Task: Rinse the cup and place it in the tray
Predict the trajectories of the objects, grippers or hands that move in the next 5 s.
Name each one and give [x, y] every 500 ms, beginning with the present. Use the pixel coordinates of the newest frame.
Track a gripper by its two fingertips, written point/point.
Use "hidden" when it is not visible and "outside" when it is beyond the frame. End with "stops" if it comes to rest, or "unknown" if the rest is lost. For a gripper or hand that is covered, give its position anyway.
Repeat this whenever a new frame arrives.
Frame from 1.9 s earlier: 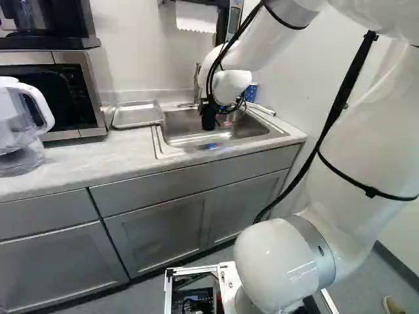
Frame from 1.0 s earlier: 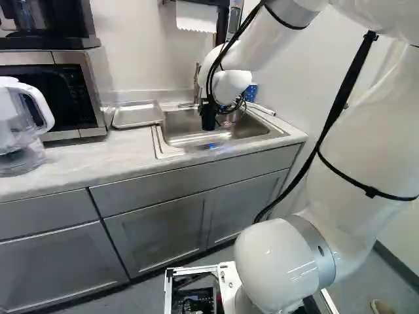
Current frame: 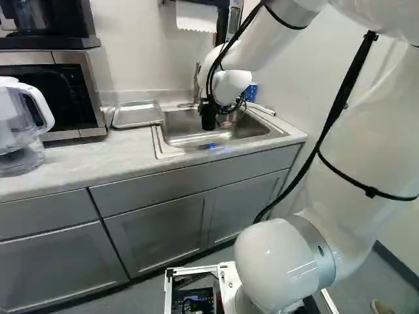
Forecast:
dark blue cup: [209, 114] [209, 114] [209, 114] [209, 114] [209, 114] [203, 114] [197, 113] [192, 113] [187, 106] [185, 97] [184, 93]
black robot gripper: [200, 108]/[218, 107] [200, 108]/[218, 107] [200, 108]/[218, 107] [200, 108]/[218, 107] [200, 108]/[218, 107] [194, 108]/[212, 106] [188, 108]/[206, 106] [182, 109]/[200, 106] [177, 101]/[195, 99] [176, 93]/[194, 90] [174, 88]/[193, 86]

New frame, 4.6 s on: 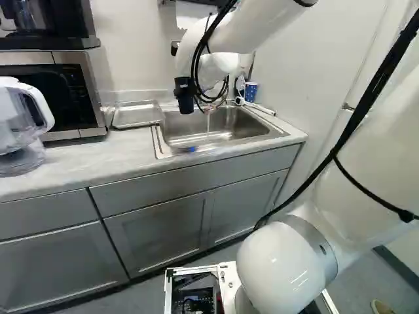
dark blue cup: [185, 96] [184, 92] [182, 89] [180, 86] stops
black robot gripper: [175, 91]/[194, 88] [174, 87]/[192, 85] [172, 84]/[191, 81] [170, 80]/[189, 78] [171, 78]/[190, 80] [172, 76]/[189, 84] [174, 75]/[188, 87] [176, 74]/[187, 89] [179, 73]/[185, 91] [183, 74]/[183, 93] [185, 75]/[181, 94]

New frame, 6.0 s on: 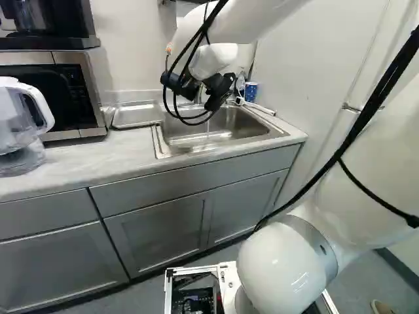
dark blue cup: [179, 85] [179, 84] [179, 84] [179, 85] [179, 86] [180, 87] [180, 87] [180, 87] [180, 86] [178, 85] [171, 82]
black robot gripper: [189, 78]/[177, 94] [187, 76]/[179, 94] [184, 75]/[182, 94] [181, 73]/[184, 92] [177, 73]/[186, 90] [175, 74]/[188, 88] [173, 75]/[189, 85] [171, 77]/[190, 81] [170, 79]/[189, 79] [169, 79]/[188, 77] [161, 76]/[180, 74]

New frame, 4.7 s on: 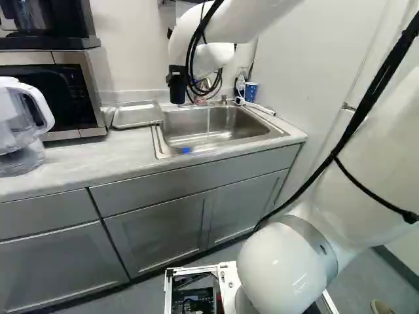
dark blue cup: [177, 85] [166, 81] [155, 83] [147, 88] [146, 96] [147, 101] stops
black robot gripper: [168, 79]/[187, 77] [156, 75]/[175, 73] [145, 79]/[164, 76] [137, 85]/[157, 81] [136, 93]/[155, 89] [131, 97]/[159, 91] [127, 95]/[162, 88] [127, 90]/[161, 83] [126, 82]/[161, 75] [134, 74]/[168, 68] [144, 67]/[179, 61]

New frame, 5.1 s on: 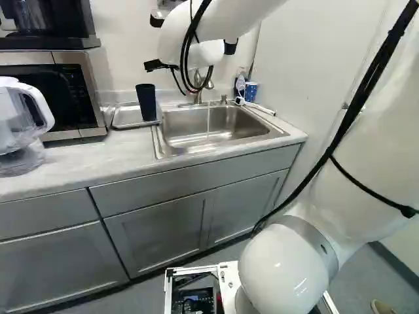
black robot gripper: [145, 66]/[180, 60] [154, 60]/[188, 55] [162, 56]/[194, 52] [168, 54]/[198, 50] [170, 54]/[199, 50] [170, 54]/[198, 50] [170, 54]/[198, 50] [170, 55]/[198, 51] stops

